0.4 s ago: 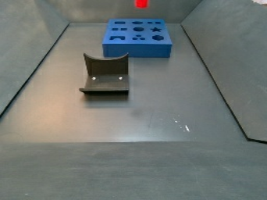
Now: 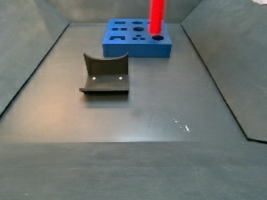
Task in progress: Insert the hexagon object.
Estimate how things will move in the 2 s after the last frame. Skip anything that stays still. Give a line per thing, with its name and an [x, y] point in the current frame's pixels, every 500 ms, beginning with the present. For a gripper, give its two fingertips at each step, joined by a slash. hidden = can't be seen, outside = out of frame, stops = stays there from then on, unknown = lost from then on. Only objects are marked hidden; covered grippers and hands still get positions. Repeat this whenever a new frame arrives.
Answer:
red hexagonal peg: [157, 13] [161, 16] [162, 18] [158, 20] [158, 22]
robot gripper: outside [156, 2]/[170, 2] [156, 7]/[171, 7] [152, 13]/[166, 13] [152, 16]/[166, 16]

